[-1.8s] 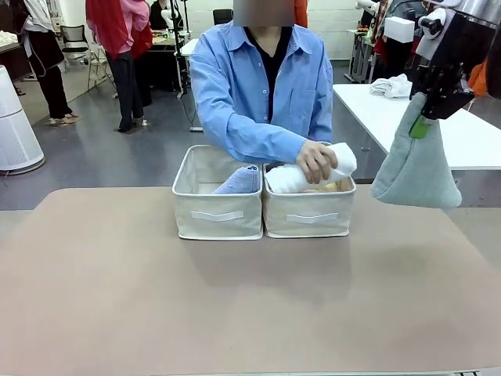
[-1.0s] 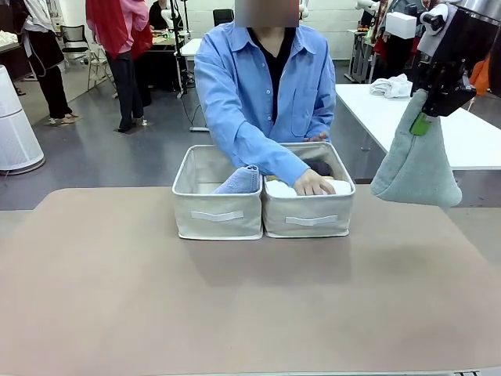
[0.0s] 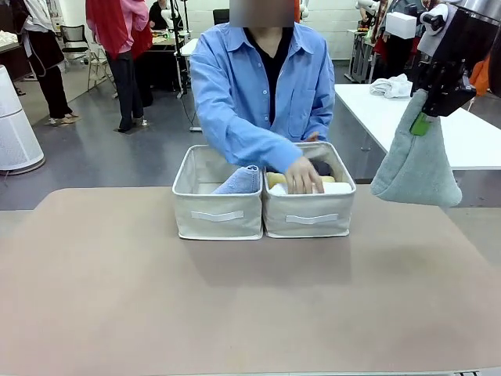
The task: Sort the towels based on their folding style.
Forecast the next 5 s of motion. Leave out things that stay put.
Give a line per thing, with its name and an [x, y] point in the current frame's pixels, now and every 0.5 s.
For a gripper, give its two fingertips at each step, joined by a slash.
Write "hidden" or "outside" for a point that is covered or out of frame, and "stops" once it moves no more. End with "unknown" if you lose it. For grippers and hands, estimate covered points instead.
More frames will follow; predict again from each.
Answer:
green triangle-folded towel: [416, 164] [397, 151] [371, 140] [320, 132] [268, 125] [265, 124] [243, 114] [221, 112] [214, 129] [214, 146] [214, 159]
robot's right gripper: [412, 129]/[416, 133] [412, 129]/[416, 133] [355, 97]/[357, 102] [264, 90]/[263, 95] [259, 91]/[258, 96] [258, 93]/[257, 98] [235, 81]/[235, 86] [212, 82]/[211, 87] [207, 96]/[206, 101] [207, 125]/[206, 130] [208, 149]/[208, 154]

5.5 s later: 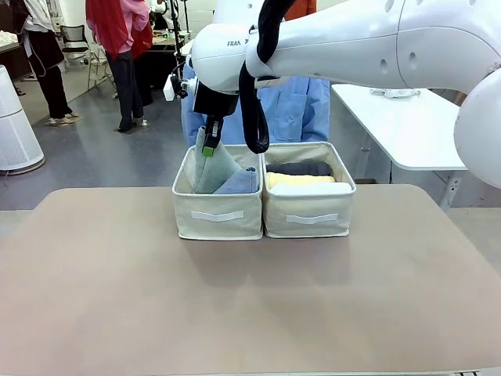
green triangle-folded towel: [214, 172] [211, 178] [208, 181] stops
robot's right gripper: [208, 150]/[207, 154] [205, 160]/[205, 164] [198, 168]/[198, 173] [196, 173]/[196, 178] [194, 173]/[193, 184] [194, 166]/[193, 186] [194, 157]/[192, 179] [195, 139]/[194, 162] [234, 144]/[236, 168] [327, 144]/[327, 175] [342, 145]/[341, 177]

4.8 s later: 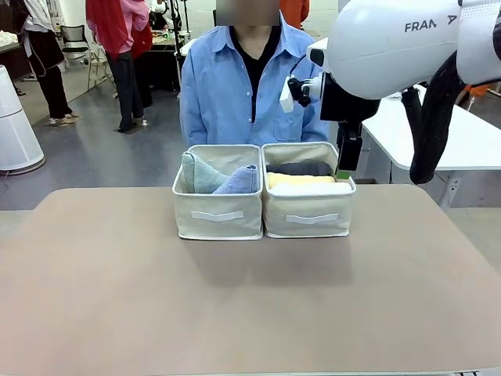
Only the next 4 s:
robot's right gripper: [343, 145]/[342, 177] [341, 145]/[340, 178] [371, 132]/[390, 156] [460, 103]/[491, 123] [499, 116]/outside outside stops

